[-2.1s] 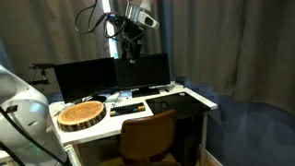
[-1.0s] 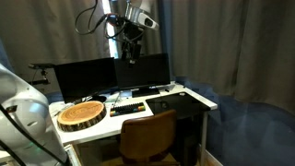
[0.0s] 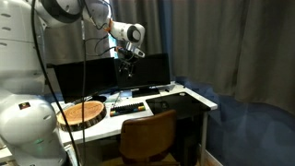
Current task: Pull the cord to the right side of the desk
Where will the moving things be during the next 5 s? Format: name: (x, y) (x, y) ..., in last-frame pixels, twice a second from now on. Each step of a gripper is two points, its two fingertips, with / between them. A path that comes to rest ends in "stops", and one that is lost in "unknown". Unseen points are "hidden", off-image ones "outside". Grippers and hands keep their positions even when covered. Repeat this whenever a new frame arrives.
gripper: (128, 79)/(121, 76) (130, 83)/(123, 79) (130, 83)/(123, 79) (126, 91)/(118, 87) (122, 97)/(113, 92) (123, 97)/(115, 92) (126, 97)/(118, 94) (127, 98)/(118, 96) (129, 97)/(121, 95) (131, 99)/(123, 98) (129, 100)/(122, 97)

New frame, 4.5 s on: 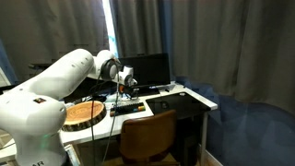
thin dark cord: (118, 98) (118, 98) (118, 98) (118, 98) (118, 98) (118, 98) (118, 97) (118, 97) (118, 96) (121, 94) (123, 91)
gripper: (131, 99)/(123, 97) (129, 100)/(122, 97) (128, 99)/(124, 98) (127, 99)/(127, 99) (127, 97)/(127, 97) (125, 94)/(125, 94) (125, 94)/(125, 93) (122, 93)/(122, 93) (127, 92)/(127, 92) (144, 78)/(144, 78) (154, 64)/(154, 64)

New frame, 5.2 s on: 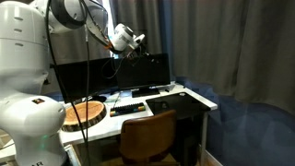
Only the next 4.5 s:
thin dark cord: (124, 90) (124, 90) (131, 86) (139, 82) (141, 86) (144, 90) (142, 92) (140, 94) stops
gripper: (155, 62)/(155, 62) (155, 63)/(155, 63) (168, 47)/(168, 47) (178, 27)/(178, 27) (182, 40)/(182, 40) (181, 62)/(181, 62) (173, 82)/(173, 82) (167, 92)/(167, 91) (165, 91)/(165, 88) (145, 82)/(144, 78)

